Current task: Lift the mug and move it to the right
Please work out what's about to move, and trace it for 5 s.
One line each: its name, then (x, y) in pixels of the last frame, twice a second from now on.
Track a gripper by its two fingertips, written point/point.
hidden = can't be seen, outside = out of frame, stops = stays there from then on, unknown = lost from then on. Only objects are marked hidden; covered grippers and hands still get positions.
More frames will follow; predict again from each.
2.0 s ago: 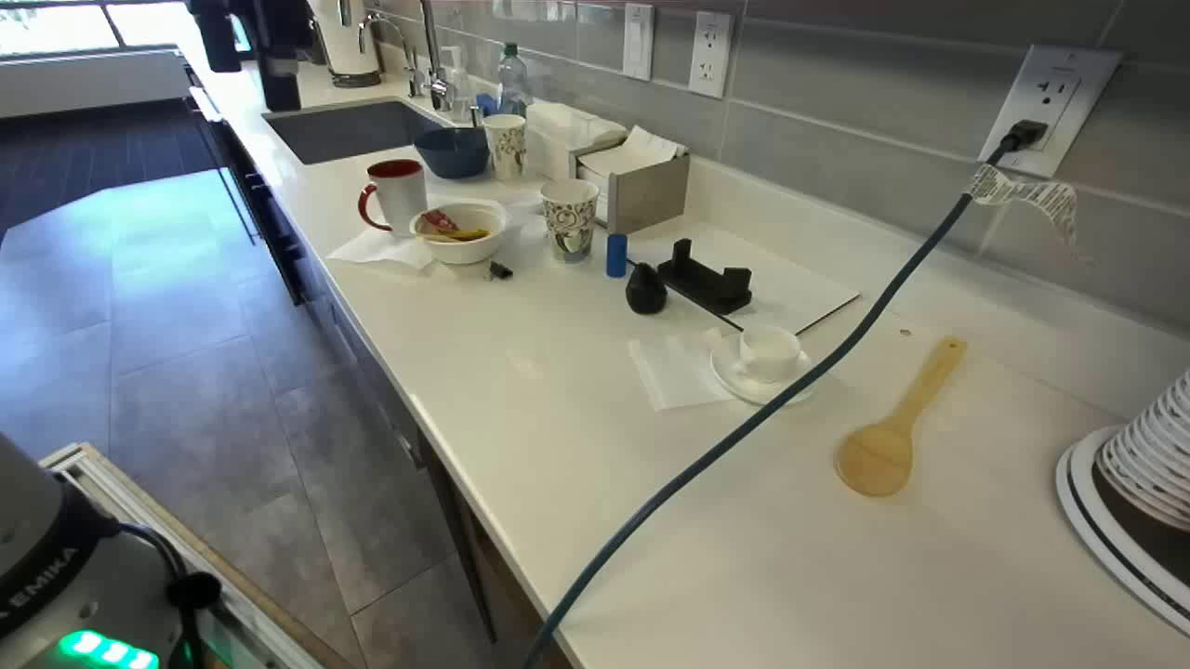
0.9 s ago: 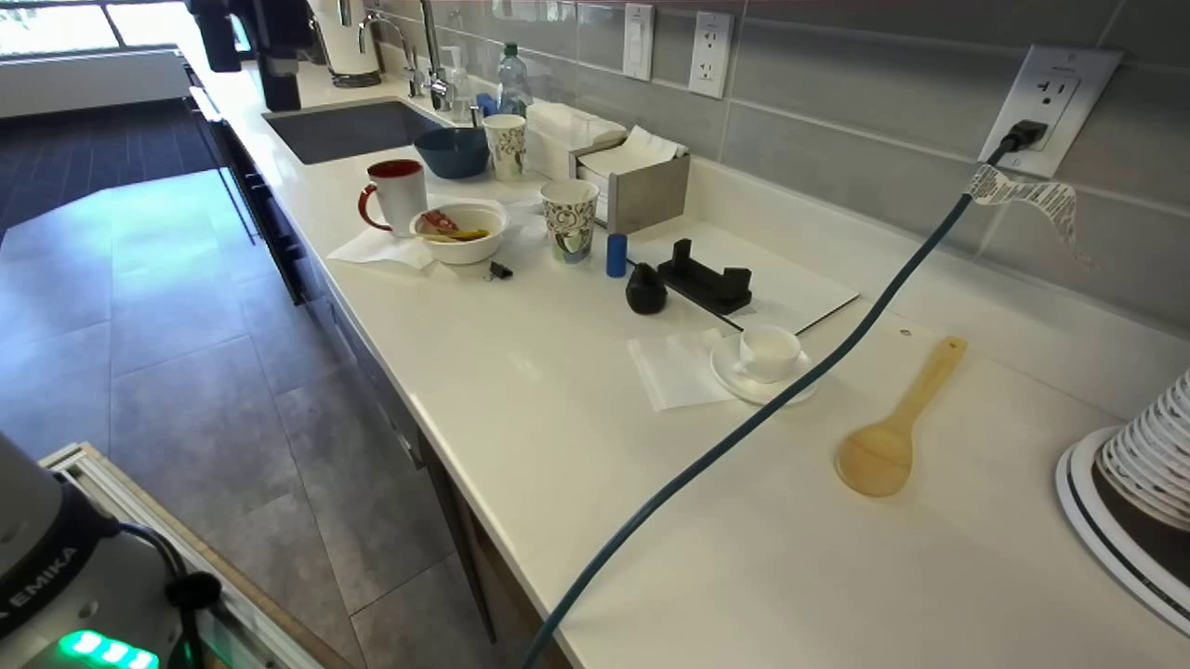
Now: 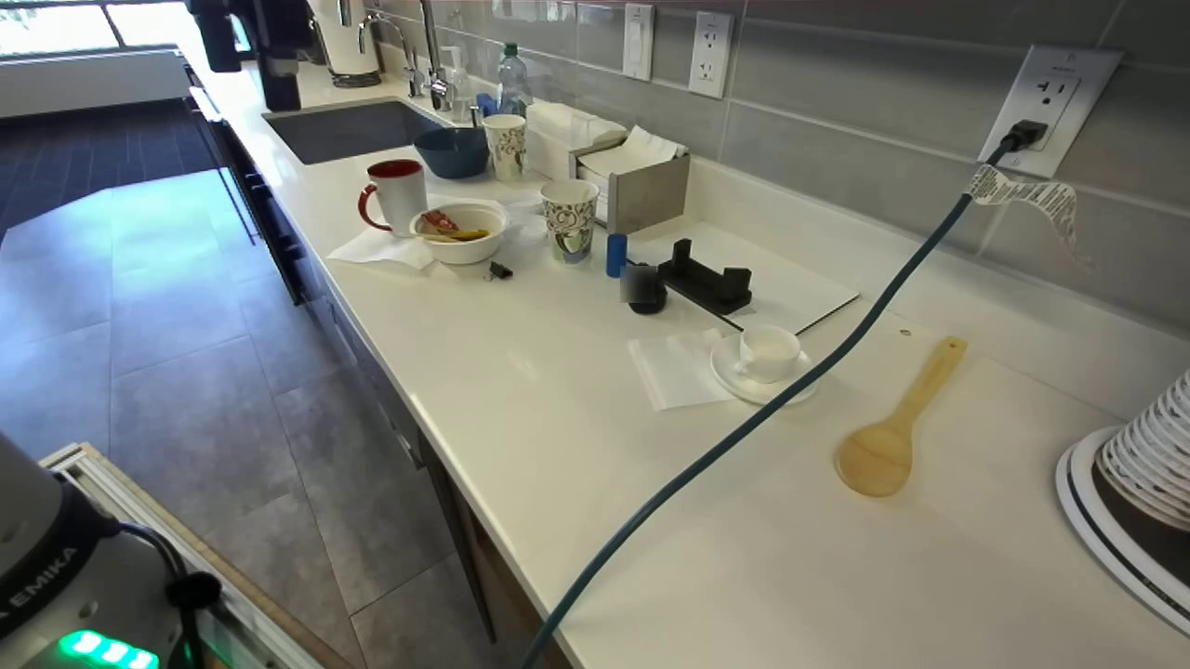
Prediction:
gripper: (289, 109)/(236, 76) (285, 111)/(232, 77) (316, 138)/(267, 105) (339, 165)/(299, 136) (348, 166)/(311, 136) (349, 166)/(311, 135) (368, 177)/(317, 149) (357, 177)/(297, 149) (387, 233)/(329, 207) (385, 230)/(327, 204) (384, 212)/(323, 190)

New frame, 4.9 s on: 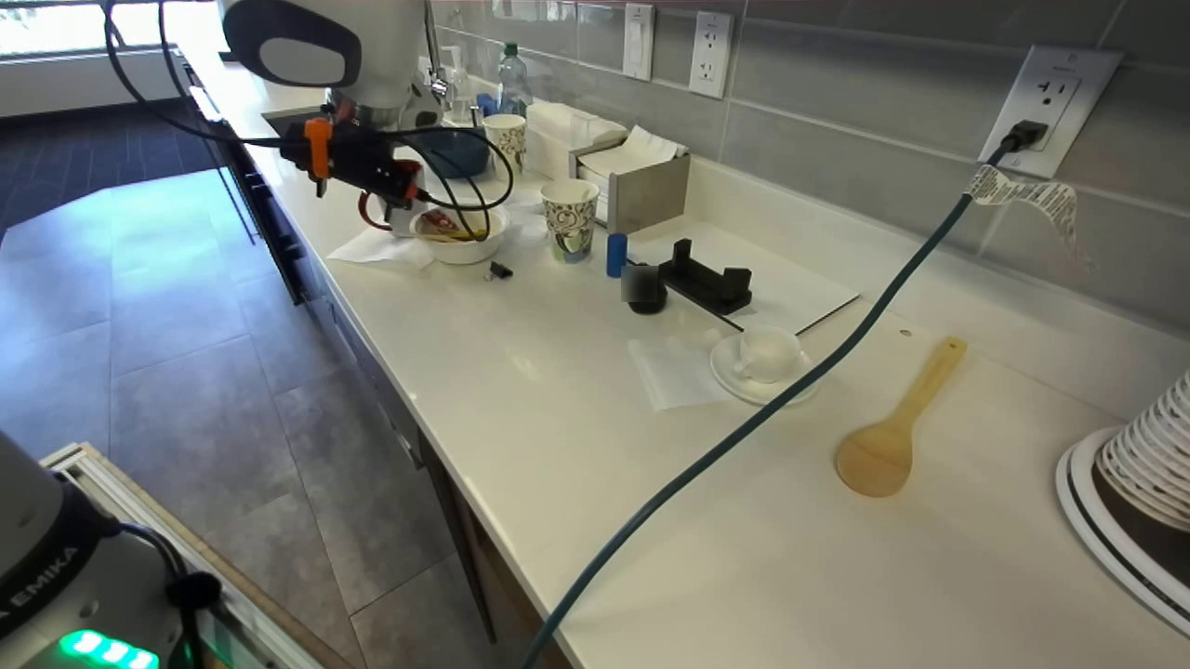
white mug with red handle and interior: (396, 197) (396, 197) (396, 197) (396, 197) (396, 197) (397, 198) (398, 199) (404, 175) (405, 160) (413, 144) (418, 132)
gripper: (387, 218)/(326, 196) (378, 206)/(317, 186) (379, 214)/(319, 199) (371, 206)/(317, 194) (357, 206)/(334, 201) (353, 205)/(346, 204) (354, 204)/(347, 203) (358, 178)/(351, 177) (358, 164)/(351, 163) (361, 146)/(353, 144) (358, 128)/(350, 125)

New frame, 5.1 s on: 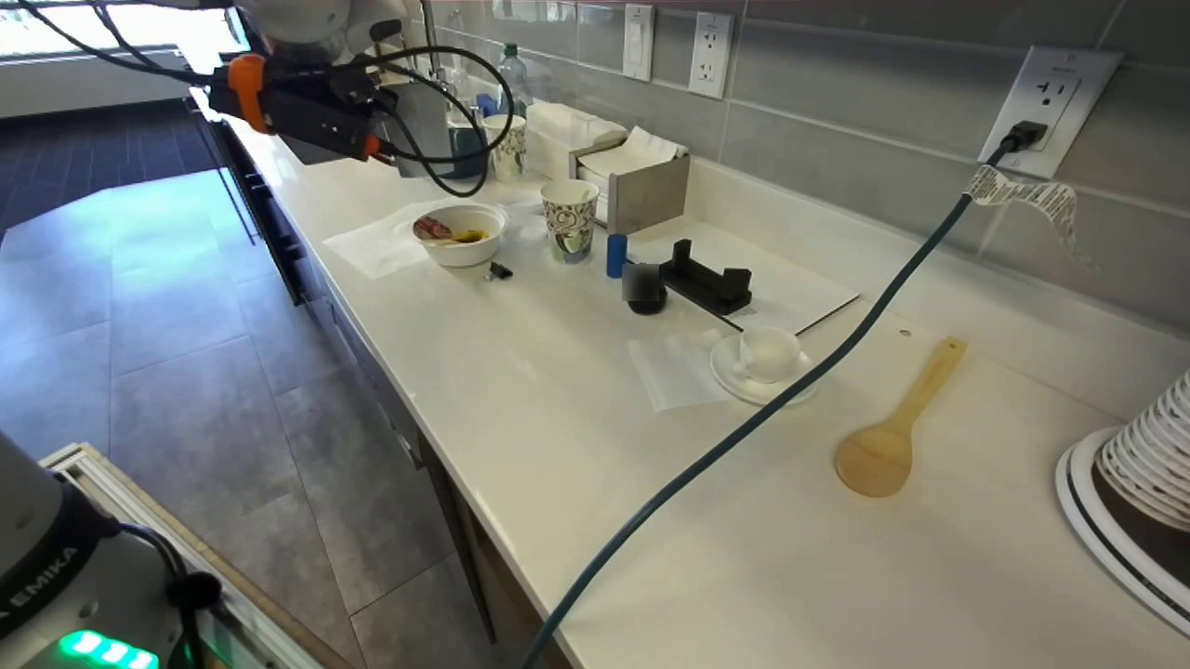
white mug with red handle and interior: (418, 130) (457, 122) (530, 139) (553, 178) (576, 217) (606, 249) (638, 272) (660, 294) (672, 315) (683, 322) (686, 323)
gripper: (359, 127)/(351, 124) (402, 112)/(394, 109) (473, 131)/(465, 127) (516, 183)/(509, 179) (524, 218)/(517, 213) (533, 230)/(525, 225) (575, 254)/(567, 249) (595, 273)/(587, 268) (609, 296)/(602, 291) (625, 295)/(604, 280) (639, 305)/(588, 268)

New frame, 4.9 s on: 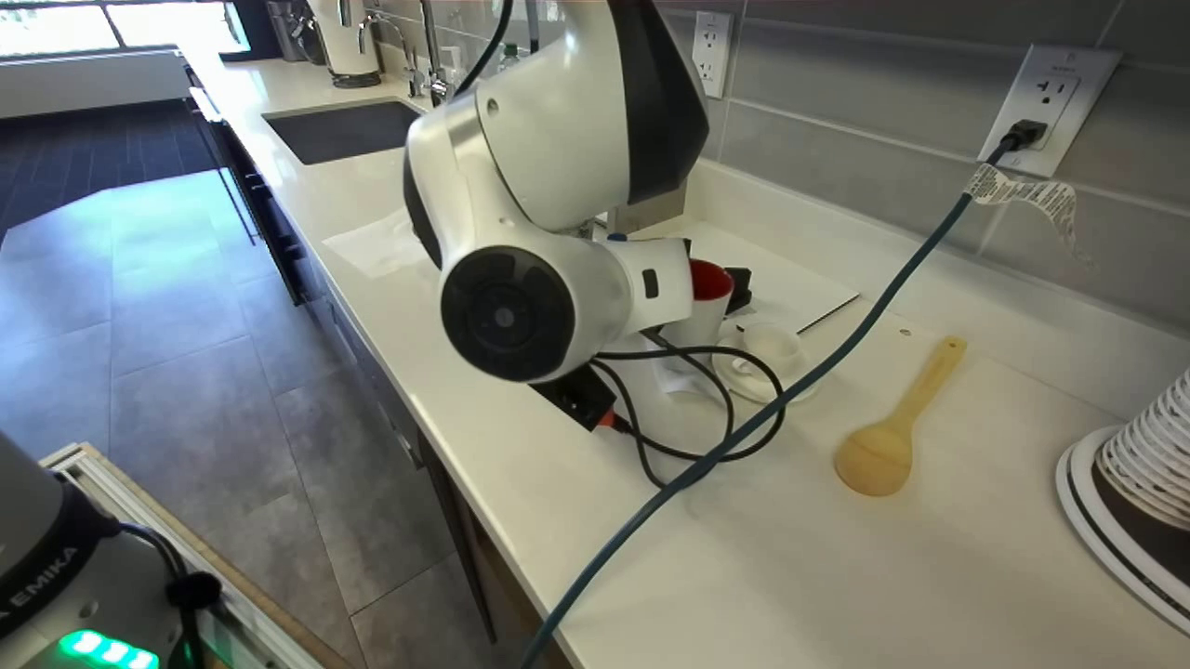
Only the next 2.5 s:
gripper: (637, 303)/(591, 269) (637, 305)/(581, 261) (620, 304)/(564, 258) (607, 315)/(550, 272) (592, 317)/(545, 280) (595, 341)/(551, 306)

